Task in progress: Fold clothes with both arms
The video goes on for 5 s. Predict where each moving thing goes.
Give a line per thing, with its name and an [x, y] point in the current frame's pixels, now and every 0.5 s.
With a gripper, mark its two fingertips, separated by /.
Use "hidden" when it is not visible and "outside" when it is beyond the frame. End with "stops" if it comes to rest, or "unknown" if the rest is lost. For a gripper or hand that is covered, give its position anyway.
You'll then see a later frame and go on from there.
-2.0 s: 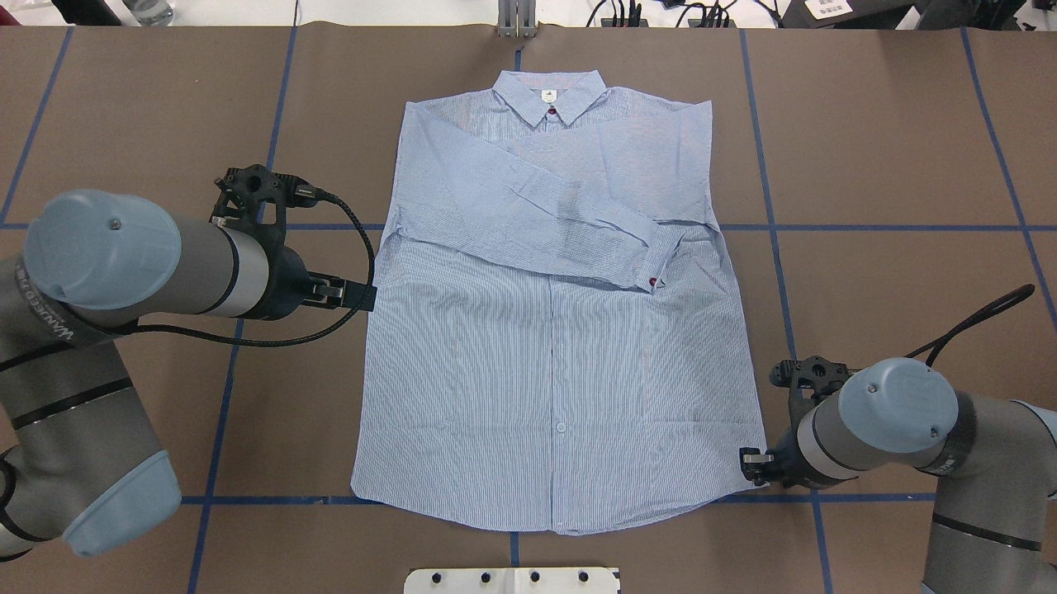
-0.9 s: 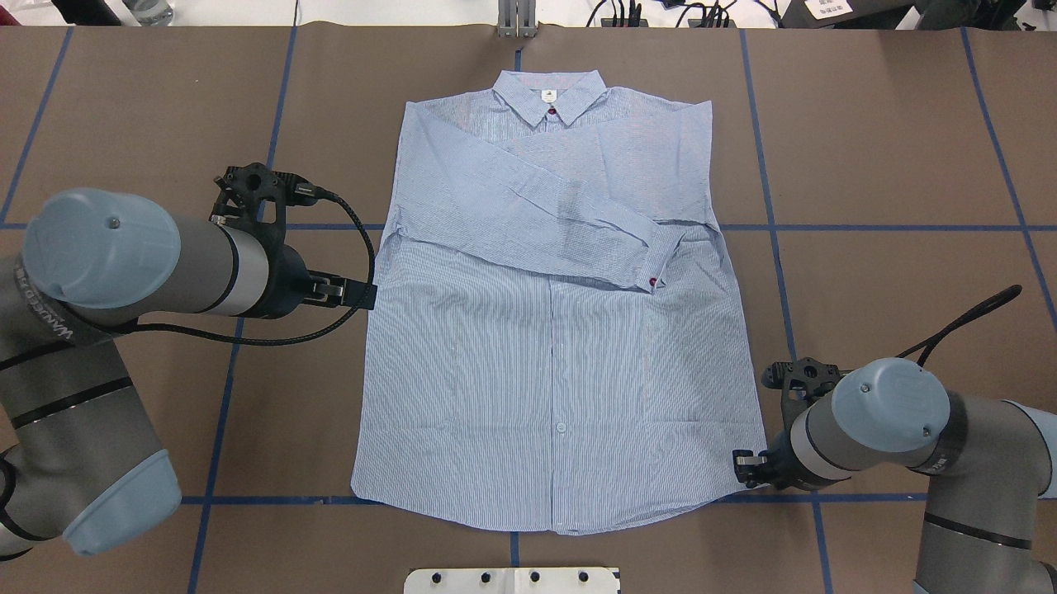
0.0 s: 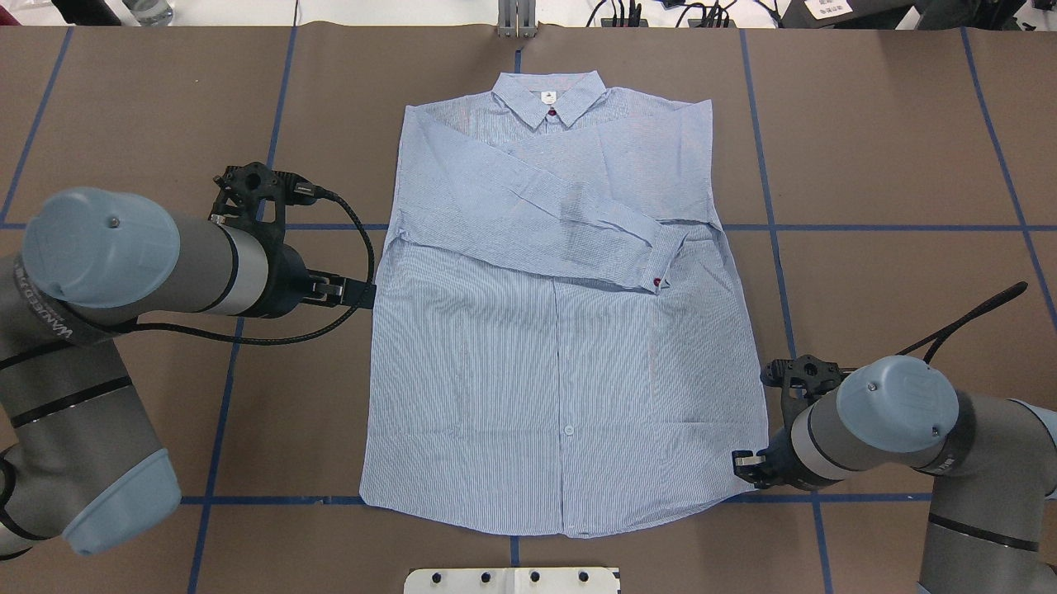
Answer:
robot's left gripper: [302, 286]/[368, 297] [300, 314]/[366, 317] [321, 428]/[386, 417] [335, 489]/[394, 477] [342, 493]/[388, 483] [341, 494]/[381, 485] [345, 494]/[384, 484] [354, 492]/[388, 484] [359, 490]/[382, 484] [366, 488]/[376, 485] [370, 472]/[371, 472]
robot's right gripper: [759, 479]/[760, 479] [747, 476]/[748, 476] [734, 459]/[735, 459] [725, 452]/[726, 452] [726, 448]/[727, 448] [727, 444]/[729, 444] [729, 441]/[730, 441] [729, 440]/[730, 440] [730, 439]/[731, 439] [730, 439]/[731, 439] [722, 436]/[723, 436]

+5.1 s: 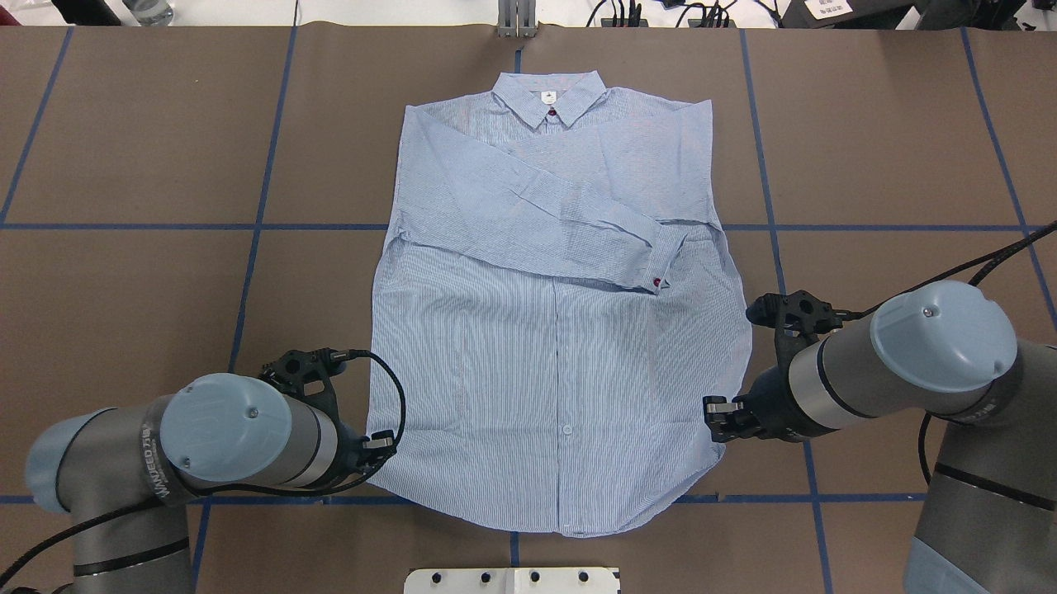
light blue striped shirt: [558, 309] [542, 316] [521, 336] [512, 349] [509, 360] [505, 368] [504, 358] [504, 343] [502, 335] [502, 336] [504, 326]
robot's left gripper: [367, 465]/[368, 465] [334, 468]/[335, 467] [292, 482]/[293, 482] [260, 532]/[261, 531] [255, 559]/[257, 558] [269, 522]/[270, 522] [267, 496]/[268, 496] [262, 495]/[264, 495] [244, 500]/[246, 499] [243, 503]/[244, 503] [266, 477]/[267, 477]
robot's right gripper: [716, 434]/[718, 434] [713, 437]/[714, 437] [721, 447]/[722, 447] [730, 472]/[731, 472] [730, 482]/[732, 482] [732, 454]/[734, 454] [739, 432]/[741, 432] [742, 427]/[743, 428] [744, 428]/[745, 428] [744, 427]/[746, 427] [744, 415]/[746, 416]

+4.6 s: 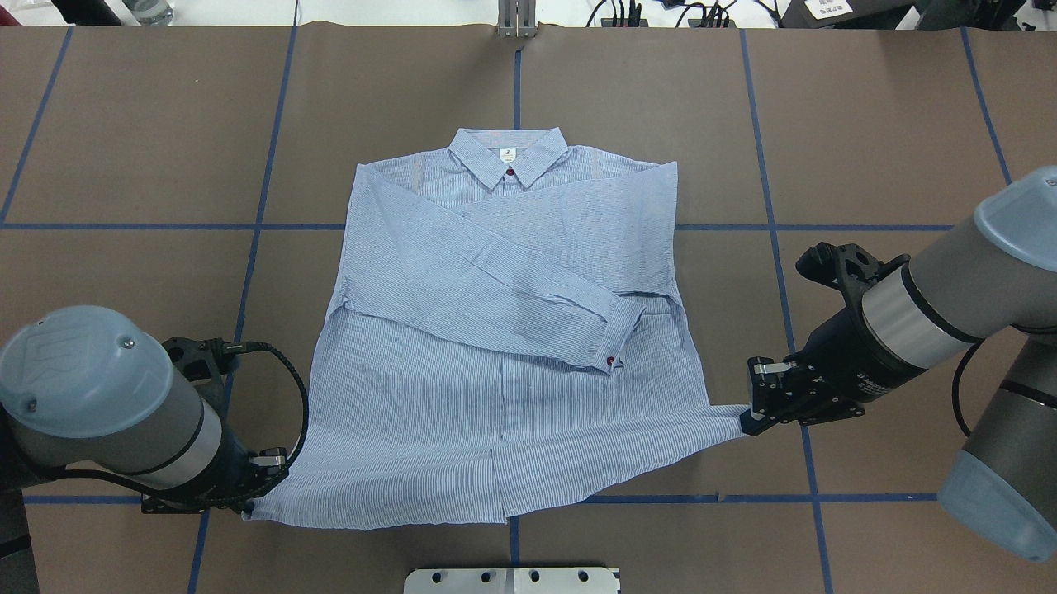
light blue striped shirt: [502, 337] [504, 325] [505, 311] [505, 290] [505, 270] [508, 260] [512, 254] [510, 251] [508, 248] [507, 245] [505, 239]
robot's left gripper: [245, 502]/[246, 502] [268, 473]/[269, 472] [256, 396]/[257, 396] [277, 309]/[278, 309] [266, 236]/[267, 236] [283, 191]/[284, 190] [312, 172]/[313, 172] [316, 171]/[317, 171] [324, 164]/[324, 164] [314, 156]/[315, 156] [313, 152]/[314, 152]
robot's right gripper: [744, 426]/[746, 426] [744, 413]/[746, 413] [733, 360]/[734, 361] [724, 281]/[726, 281] [722, 215]/[723, 215] [723, 184]/[724, 184] [703, 164]/[704, 165] [689, 154]/[690, 154] [686, 145]/[687, 146] [683, 139]/[684, 139] [682, 137]/[683, 138]

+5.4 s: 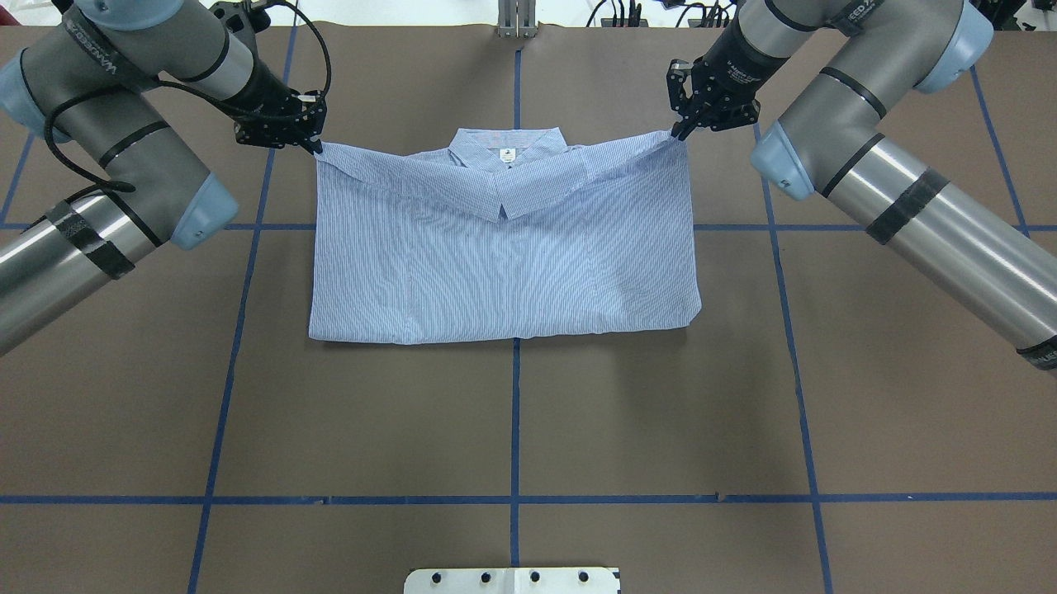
light blue striped shirt: [505, 241] [507, 244] [509, 246] [509, 246] [508, 246] [513, 252] [549, 293] [585, 333] [617, 379] [629, 402] [631, 408]
robot's left gripper: [317, 149]/[318, 149] [303, 149]/[333, 138] [286, 143]/[341, 123] [283, 144]/[337, 122] [281, 145]/[336, 123] [280, 145]/[335, 123] [280, 146]/[335, 123] [281, 146]/[335, 122] [280, 144]/[335, 121] [297, 162]/[352, 141] [349, 276]/[405, 257]
robot's right gripper: [675, 134]/[678, 135] [674, 130]/[717, 150] [686, 191]/[741, 215] [670, 284]/[725, 301] [661, 308]/[712, 320] [675, 316]/[684, 318] [691, 330]/[692, 331] [745, 442]/[746, 442] [778, 556]/[780, 555] [765, 557]/[786, 556] [711, 401]/[773, 408]

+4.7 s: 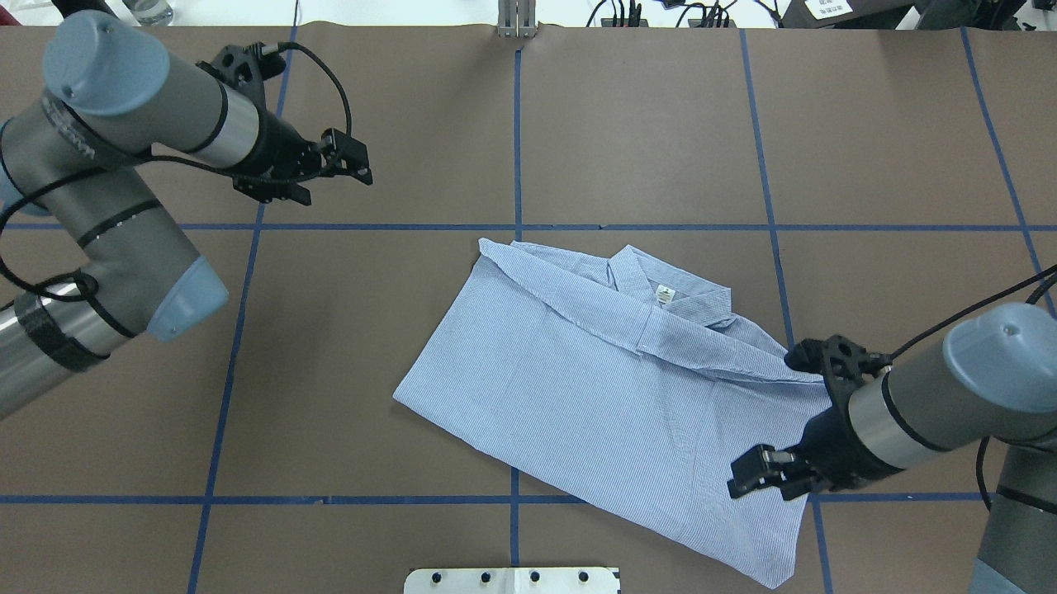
light blue striped shirt: [631, 408] [631, 408] [631, 408] [632, 408] [633, 408] [629, 403] [596, 376] [567, 346] [553, 312] [553, 299] [547, 287]
robot's left gripper: [313, 199]/[369, 181] [377, 328]/[434, 306] [402, 401]/[456, 378] [398, 408]/[449, 387] [404, 404]/[442, 388] [423, 384]/[424, 383] [399, 312]/[400, 311] [409, 212]/[410, 212] [443, 156]/[443, 156] [465, 133]/[465, 132] [467, 118]/[467, 117]
robot's right gripper: [736, 497]/[778, 498] [698, 359]/[760, 368] [681, 323]/[743, 333] [680, 319]/[742, 329] [681, 317]/[743, 327] [684, 311]/[746, 321] [686, 304]/[747, 315] [691, 298]/[752, 309] [695, 296]/[756, 307] [700, 290]/[762, 302] [701, 288]/[762, 301]

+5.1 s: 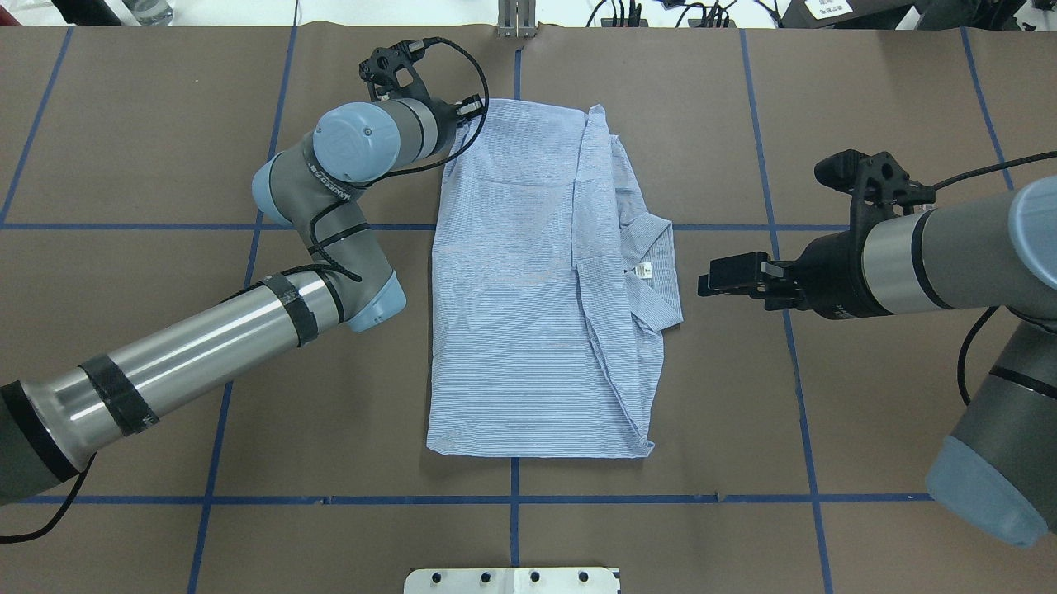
robot's left gripper: [465, 115]/[466, 115] [438, 102]/[478, 82] [375, 133]/[427, 113] [320, 167]/[378, 151] [312, 186]/[370, 171] [315, 192]/[373, 177] [322, 204]/[380, 190] [325, 208]/[383, 195] stops
robot's right gripper: [701, 287]/[762, 300] [691, 280]/[753, 292] [656, 266]/[721, 266] [602, 241]/[667, 230] [578, 276]/[635, 258] [567, 295]/[623, 276] [576, 300]/[631, 280] [585, 301]/[640, 282] [598, 294]/[652, 273] [627, 289]/[682, 266] [666, 292]/[722, 268]

